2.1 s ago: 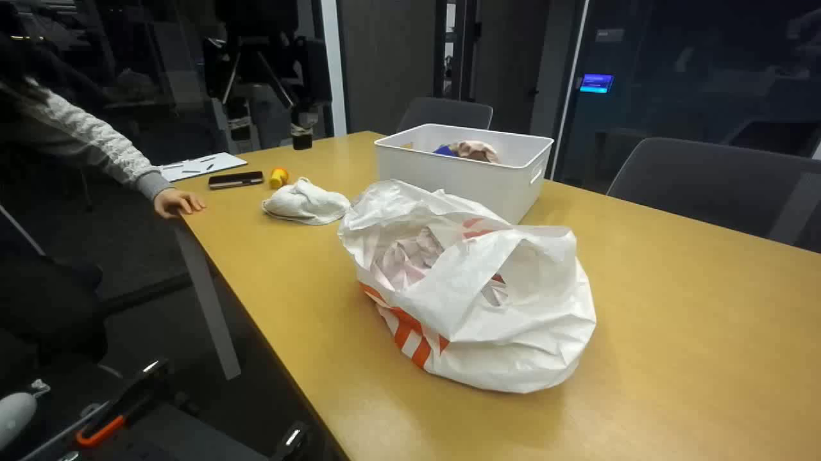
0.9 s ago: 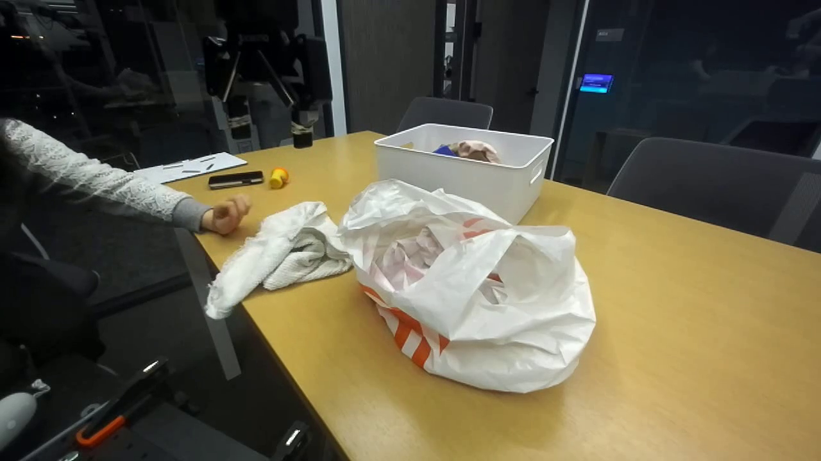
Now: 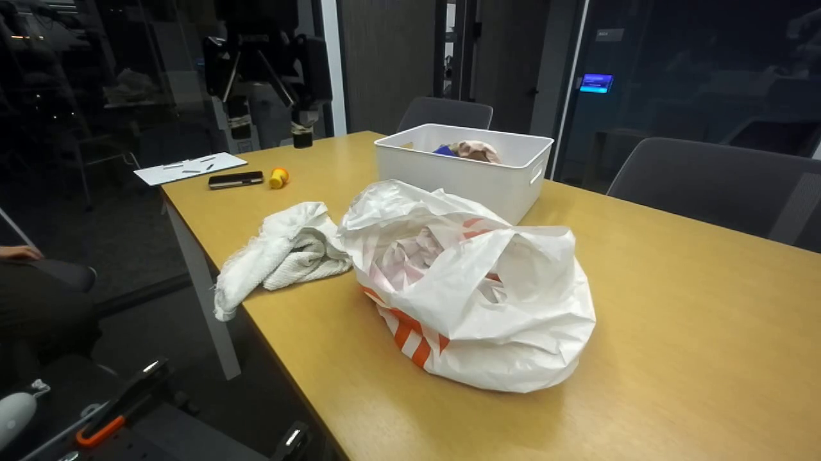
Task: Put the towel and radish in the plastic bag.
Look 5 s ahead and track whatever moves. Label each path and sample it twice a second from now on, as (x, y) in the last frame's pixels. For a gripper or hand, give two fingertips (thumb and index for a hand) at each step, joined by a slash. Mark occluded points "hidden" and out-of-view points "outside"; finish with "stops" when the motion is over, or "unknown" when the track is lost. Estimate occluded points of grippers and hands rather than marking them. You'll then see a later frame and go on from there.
white towel: (286, 251) (286, 251) (286, 251) (286, 251) (286, 251) (286, 252) (286, 253) (289, 251) (305, 239) (303, 239) (282, 252)
human hand: (27, 256)/(41, 255) outside outside outside (4, 151)/(8, 175) outside outside outside outside outside outside
gripper: (304, 146)/(246, 139) (304, 147)/(246, 140) (334, 115)/(280, 127) (327, 143)/(283, 152) (322, 177)/(283, 182) (333, 176)/(295, 182) (331, 222)/(293, 224) (323, 227)/(304, 228) (340, 191)/(338, 191) (334, 193)/(331, 193) (278, 233)/(275, 232)

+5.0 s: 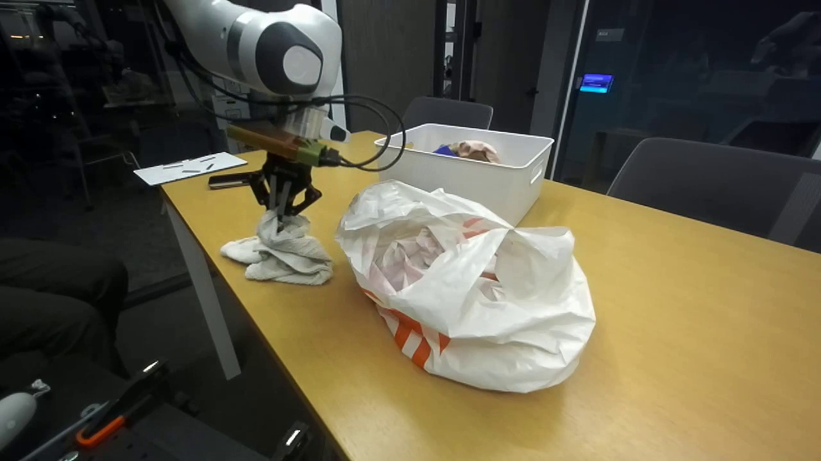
white towel: (282, 252) (287, 257) (291, 254) (294, 254) (298, 256) (299, 252) (301, 213) (311, 154) (344, 149) (393, 188) (421, 204)
gripper: (278, 233)/(275, 232) (284, 254)/(269, 247) (291, 237)/(251, 224) (310, 238)/(264, 237) (325, 260)/(281, 263) (323, 258)/(301, 260) (307, 216)/(305, 216) (330, 142)/(330, 142) (349, 120)/(348, 120) (423, 181)/(422, 181) (434, 207)/(433, 207)

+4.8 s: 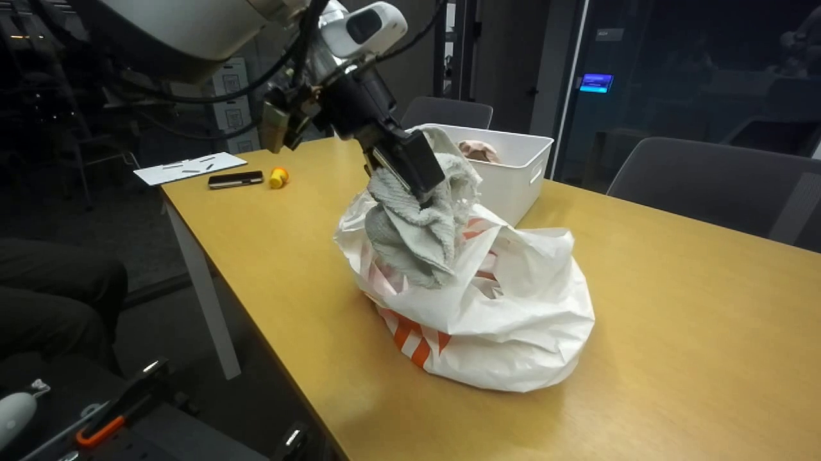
white towel: (422, 211) (420, 192) (407, 242) (410, 257) stops
human hand: outside outside outside outside outside outside outside (51, 202)/(80, 199) (56, 211)/(85, 209) (62, 219)/(90, 218) outside
gripper: (431, 216)/(431, 216) (431, 193)/(430, 193) (421, 253)/(421, 253) (425, 287)/(424, 287) (427, 265)/(412, 262) (416, 163)/(390, 177) (386, 127)/(354, 137) (384, 175)/(349, 177) (400, 203)/(366, 206) (411, 189)/(383, 194) (404, 204)/(395, 205)

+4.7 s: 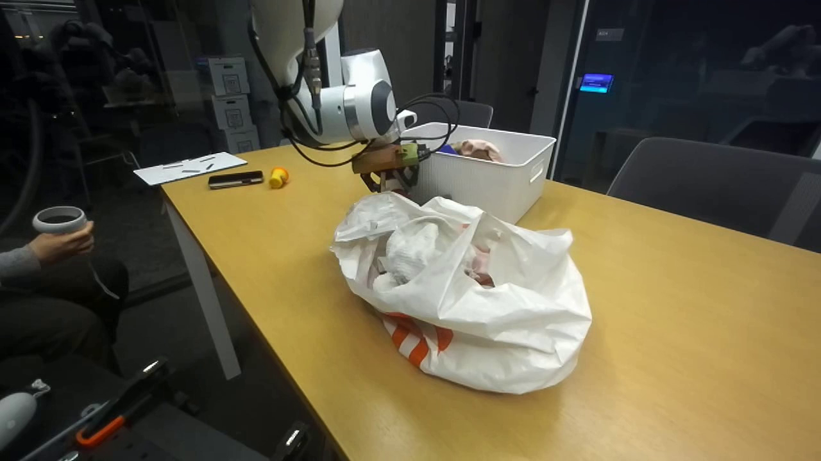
white towel: (409, 255) (409, 255) (409, 255) (409, 255) (409, 255) (409, 255) (409, 255) (409, 258) (408, 269) (405, 280) (405, 279)
red plush radish with green leaves: (398, 202) (402, 184) (406, 167) (408, 148) (387, 135) (373, 192) (398, 221) (421, 238) (425, 256) (423, 267) (423, 265)
gripper: (408, 200)/(389, 203) (403, 203)/(398, 203) (403, 181)/(399, 181) (406, 125)/(401, 126) (390, 95)/(387, 97) (380, 155)/(378, 156) (413, 187)/(409, 187) (424, 192)/(420, 191) (432, 245)/(429, 243) (426, 261)/(422, 257) (445, 243)/(421, 233)

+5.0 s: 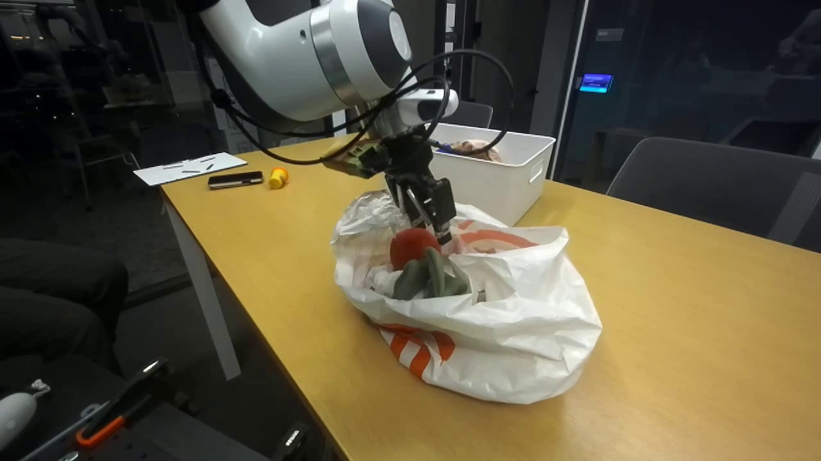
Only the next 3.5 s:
white plastic bag with orange print: (472, 302) (472, 302) (471, 302) (469, 299) (465, 289) (466, 278) (456, 274) (453, 277)
gripper: (445, 243)/(421, 233) (442, 195)/(410, 193) (397, 206)/(366, 194) (378, 223)/(361, 217) (368, 206)/(367, 206) (380, 161)/(378, 161) (379, 160)/(371, 161) (377, 160)/(349, 163)

